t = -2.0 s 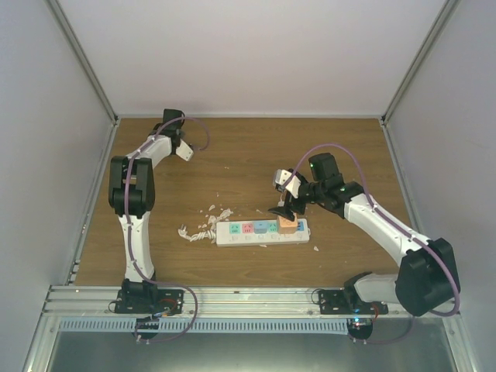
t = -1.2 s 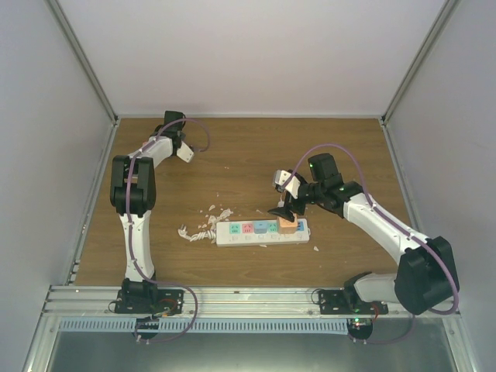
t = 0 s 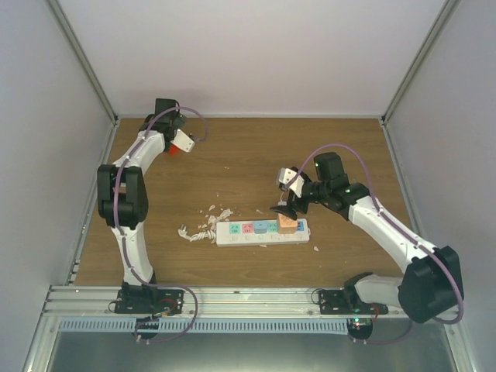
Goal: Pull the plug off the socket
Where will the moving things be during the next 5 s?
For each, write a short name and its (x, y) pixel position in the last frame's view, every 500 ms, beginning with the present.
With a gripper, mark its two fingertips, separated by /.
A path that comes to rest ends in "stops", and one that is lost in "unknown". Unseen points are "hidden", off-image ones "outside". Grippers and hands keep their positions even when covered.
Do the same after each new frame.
white power strip: (263, 232) (263, 232) (263, 232) (263, 232) (262, 232) (260, 232) (256, 232) stops
small blue plug: (260, 226) (260, 226) (260, 226) (260, 226) (260, 226) (258, 226) (254, 226) (252, 226) (251, 226) (251, 224) (248, 215)
orange cube adapter: (288, 224) (288, 224) (288, 224) (288, 224) (287, 224) (285, 223) (281, 223) stops
white charger with cable: (282, 208) (282, 208) (282, 208) (282, 208) hidden hidden hidden hidden (272, 208) stops
robot's left gripper: (177, 118)/(164, 141) (192, 117)/(191, 146) (222, 152)/(227, 181) (240, 194)/(242, 220) (245, 207)/(246, 230) (247, 211)/(248, 231) (254, 219)/(255, 236) (256, 222)/(256, 230) (255, 223)/(256, 230) (258, 222)/(259, 230) (252, 212)/(253, 220)
robot's right gripper: (271, 209)/(278, 180) (275, 212)/(280, 182) (285, 228)/(287, 199) (291, 235)/(292, 208) (289, 233)/(290, 211) (285, 229)/(286, 212) (279, 230)/(279, 212) stops

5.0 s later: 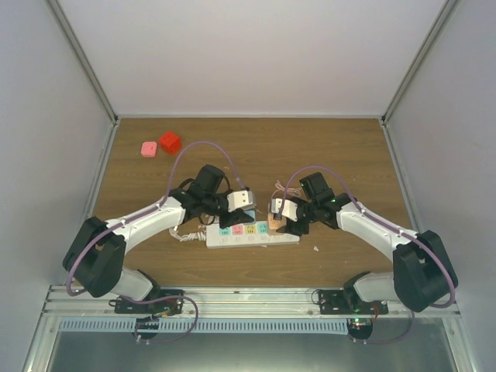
white power strip: (253, 234) (253, 234) (253, 234) (253, 234) (253, 234) (253, 234) (253, 234) (253, 234) (253, 233) (252, 231) (251, 224)
small blue plug: (249, 215) (223, 189) (189, 169) (160, 171) (146, 167) (143, 170) (143, 170) hidden hidden hidden (143, 170)
orange cube adapter: (277, 223) (277, 223) (277, 223) (277, 223) (277, 223) (277, 223) (277, 223) (277, 223) (276, 222) (276, 218) (272, 207)
white charger with cable: (272, 208) (272, 208) (272, 208) (272, 208) (272, 208) (272, 208) (272, 208) (272, 208) (272, 207) (270, 204) (264, 194)
robot's left gripper: (251, 211)/(252, 219) (223, 181)/(225, 188) (184, 161)/(189, 165) (154, 165)/(159, 166) (142, 163)/(147, 163) (136, 166)/(149, 168) (143, 152)/(158, 161) (176, 162)/(187, 176) (190, 180)/(196, 192) (193, 198)/(196, 206) (199, 217)/(200, 224)
robot's right gripper: (278, 231)/(278, 213) (278, 231)/(278, 213) (278, 231)/(278, 213) (278, 231)/(278, 213) (278, 231)/(278, 213) (278, 231)/(278, 213) (279, 236)/(280, 210) (284, 234)/(284, 215) (292, 255)/(291, 245) (289, 247)/(289, 238) (279, 232)/(280, 222)

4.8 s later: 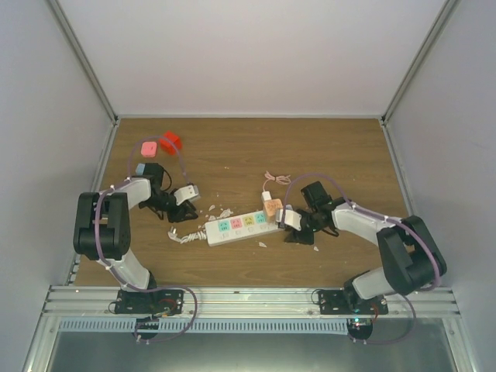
orange cube adapter: (274, 211) (269, 202) (268, 198) (268, 198) (267, 196) (260, 193) (256, 191) stops
white charger with cable: (267, 197) (260, 190) (257, 189) (257, 189) (254, 189) (244, 191) (240, 193) stops
robot's left gripper: (195, 210)/(197, 217) (201, 223)/(202, 230) (207, 235)/(207, 243) (203, 215)/(204, 224) (211, 227)/(211, 236) (227, 247)/(225, 256) (239, 246)/(236, 258) (233, 190)/(231, 214) (233, 179)/(234, 199) (234, 184)/(234, 201) (237, 183)/(237, 197)
robot's right gripper: (286, 240)/(286, 230) (272, 223)/(273, 213) (272, 222)/(274, 212) (280, 221)/(284, 212) (278, 222)/(282, 215) (270, 215)/(275, 207) (269, 212)/(273, 199) (268, 195)/(272, 170) (254, 201)/(256, 176) (253, 204)/(254, 182) (252, 200)/(253, 183)

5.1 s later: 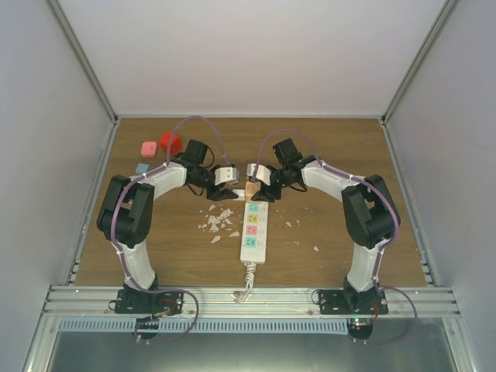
white charger with cable: (239, 194) (239, 195) (239, 195) (237, 194) (234, 194) (224, 190) (203, 176) (178, 168) (162, 166) (157, 169) hidden
robot's left gripper: (237, 184)/(237, 197) (239, 188)/(239, 198) (237, 190)/(237, 197) (236, 190)/(236, 197) (232, 188)/(232, 196) (218, 183)/(219, 190) (202, 172)/(203, 178) (175, 159)/(179, 166) (157, 164)/(162, 169) (151, 171)/(157, 176) (151, 175)/(157, 180)

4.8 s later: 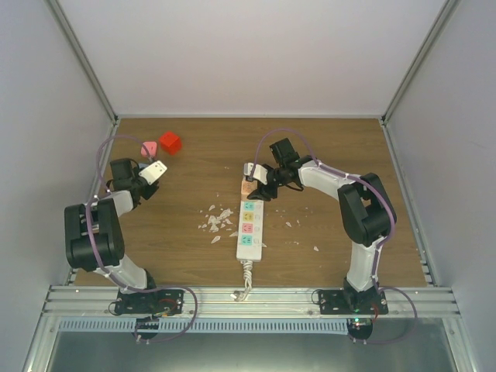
white power strip: (250, 219) (250, 219) (250, 219) (250, 219) (251, 220) (253, 223) (253, 223) (253, 223) (253, 223) (251, 227) (247, 229)
orange cube adapter: (249, 190) (249, 190) (249, 190) (249, 190) (250, 191) (253, 194) (253, 194) (253, 194) (253, 194) (251, 197) (245, 199)
robot's left gripper: (150, 173)/(156, 178) (154, 176)/(164, 186) (161, 180)/(169, 188) (167, 185)/(176, 196) (177, 165)/(187, 183) (214, 170)/(219, 195) (235, 173)/(233, 199) (249, 179)/(246, 203) (253, 184)/(250, 203) (252, 187)/(250, 202) (241, 192)/(240, 208)
robot's right gripper: (249, 198)/(250, 183) (249, 198)/(250, 183) (249, 198)/(250, 183) (249, 198)/(250, 183) (251, 202)/(252, 184) (256, 204)/(257, 182) (265, 201)/(267, 180) (266, 209)/(268, 189) (263, 205)/(267, 182) (263, 209)/(268, 184) (251, 218)/(255, 192)

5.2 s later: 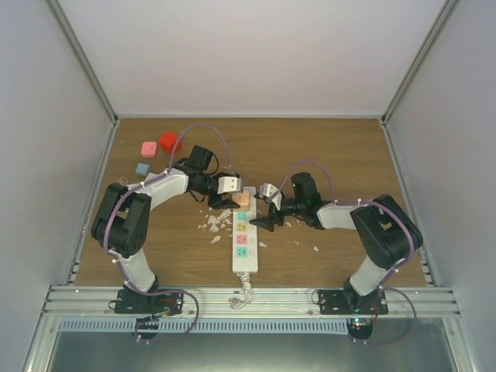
orange cube adapter: (241, 200) (243, 197) (247, 203) (249, 204) (248, 204) (247, 202) (245, 200) (239, 200) (219, 191) (201, 181) hidden
robot's left gripper: (240, 191)/(239, 207) (242, 188)/(241, 204) (248, 195)/(246, 211) (250, 195)/(247, 210) (249, 195)/(247, 210) (247, 194)/(245, 209) (246, 190)/(244, 206) (238, 190)/(236, 205) (217, 182)/(218, 198) (190, 167)/(191, 185) (176, 164)/(173, 181)
robot's right gripper: (250, 222)/(255, 197) (252, 218)/(257, 193) (252, 219)/(257, 194) (250, 220)/(255, 197) (245, 219)/(250, 195) (243, 219)/(247, 196) (243, 219)/(247, 196) (243, 219)/(247, 196) (243, 220)/(247, 196) (245, 220)/(249, 196) (249, 211)/(254, 187)

